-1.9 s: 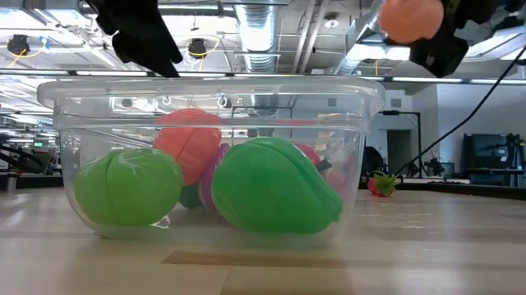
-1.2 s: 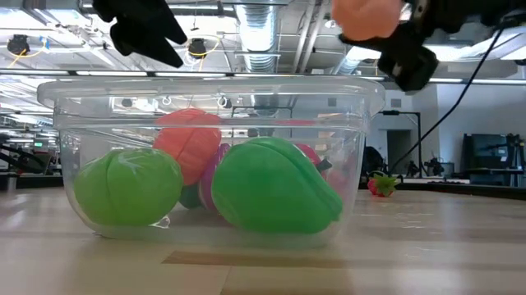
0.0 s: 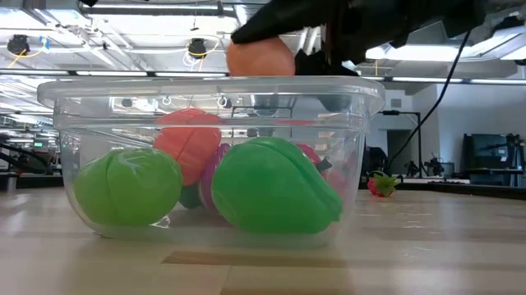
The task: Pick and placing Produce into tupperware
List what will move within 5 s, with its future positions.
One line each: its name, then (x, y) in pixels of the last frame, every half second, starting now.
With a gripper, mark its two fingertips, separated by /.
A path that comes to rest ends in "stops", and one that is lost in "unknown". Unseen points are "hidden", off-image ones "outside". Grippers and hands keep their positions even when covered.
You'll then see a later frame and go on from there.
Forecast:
peach-coloured toy fruit: (261, 66) (263, 75) (264, 84) (259, 79) (260, 80) (258, 72) (255, 88) (253, 104) (251, 110) (294, 139) (305, 146)
robot's left gripper: outside outside outside outside outside outside outside outside outside (137, 1)/outside (135, 6)/outside
robot's right gripper: (237, 44)/(250, 87) (239, 53)/(253, 94) (240, 67)/(254, 105) (235, 58)/(248, 94) (236, 60)/(250, 96) (234, 51)/(247, 89) (240, 67)/(253, 101) (239, 88)/(252, 121) (222, 92)/(239, 124) (220, 89)/(244, 135) (225, 40)/(246, 89)

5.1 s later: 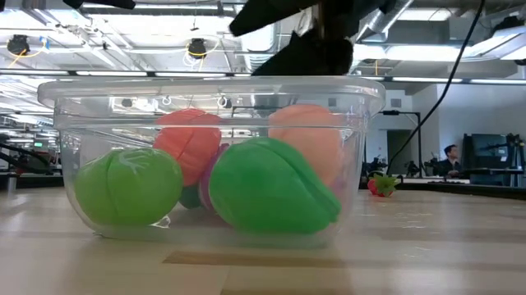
robot's left gripper: (135, 6)/outside (135, 6)/outside (135, 6)/outside (136, 5)/outside (125, 34)/(133, 28) (107, 47)/(115, 35) stops
robot's right gripper: (235, 35)/(255, 79) (301, 79)/(317, 96) (379, 118)/(399, 126) (403, 136)/(427, 148) (392, 148)/(418, 167) (371, 148)/(399, 164) (365, 162)/(396, 171) (364, 179)/(394, 184) (366, 180)/(394, 185) (366, 181)/(394, 185) (365, 190)/(393, 193)

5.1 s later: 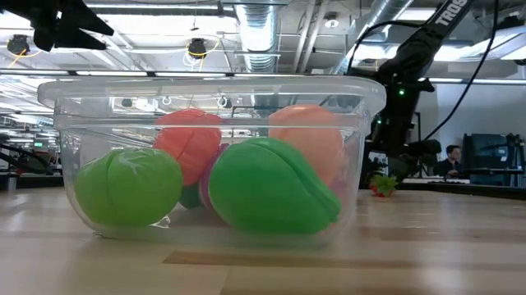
red toy strawberry: hidden hidden hidden hidden hidden hidden hidden hidden (345, 70) (334, 37) (333, 21)
robot's left gripper: (107, 47)/(114, 34) (107, 47)/(115, 34) (107, 47)/(115, 34) (107, 47)/(115, 34) (107, 47)/(115, 34) (107, 46)/(115, 33) (108, 45)/(116, 31) (108, 44)/(116, 29) (109, 40)/(118, 25) (111, 36)/(120, 18) (127, 26)/(138, 4)
robot's right gripper: (360, 187)/(387, 190) (365, 189)/(393, 193) (371, 191)/(393, 193) (374, 192)/(388, 193) (371, 189)/(384, 190) (365, 181)/(378, 182) (347, 159)/(359, 161) (329, 132)/(341, 135) (335, 99)/(347, 104) (319, 36)/(330, 51) outside/(334, 19)

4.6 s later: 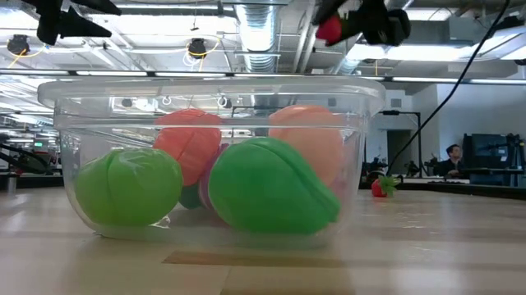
red toy strawberry: (332, 29) (333, 19) (334, 9) (325, 16) (298, 46) (284, 66) (277, 55) (238, 103) (201, 147) stops
robot's left gripper: (112, 34)/(121, 16) (130, 26)/(141, 3) (144, 25)/outside (146, 28)/(159, 1) stops
robot's right gripper: (317, 26)/(328, 45) outside/(335, 17) outside/(324, 27) outside/(310, 24) (261, 50)/(269, 85) (253, 53)/(261, 90) (248, 41)/(256, 80) (230, 0)/(236, 37) (269, 18)/(276, 41) (362, 76)/(371, 83) (400, 108)/(407, 109)

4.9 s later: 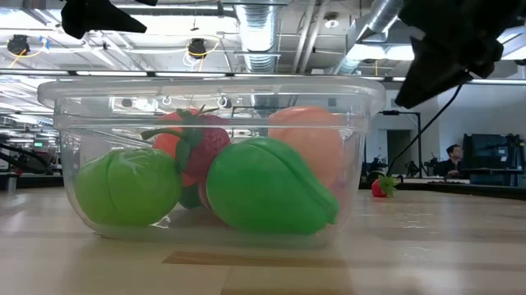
robot's left gripper: (147, 29)/(156, 4) (144, 34)/(153, 14) (136, 47)/(143, 36) (133, 49)/(141, 41) stops
robot's right gripper: (397, 104)/(405, 106) (420, 132)/(425, 131) (390, 129)/(399, 126) (387, 153)/(407, 151) (371, 153)/(391, 153) (369, 156)/(390, 157) (371, 165)/(393, 168) (368, 178)/(389, 180) (365, 194)/(386, 194) (362, 192)/(382, 192) (364, 192)/(379, 192)

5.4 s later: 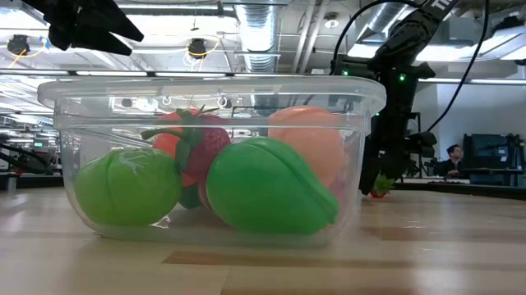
red toy strawberry: (380, 186) (381, 186) (382, 186) (383, 186) (380, 182) (373, 171) hidden hidden hidden hidden hidden
robot's right gripper: (365, 193)/(379, 193) (364, 194)/(382, 194) (367, 194)/(382, 195) (369, 195)/(383, 196) (368, 190)/(383, 191) (354, 177)/(368, 178) (344, 163)/(358, 165) (332, 148)/(346, 151) (316, 125)/(329, 131) (300, 102)/(314, 110) (296, 91)/(307, 98)

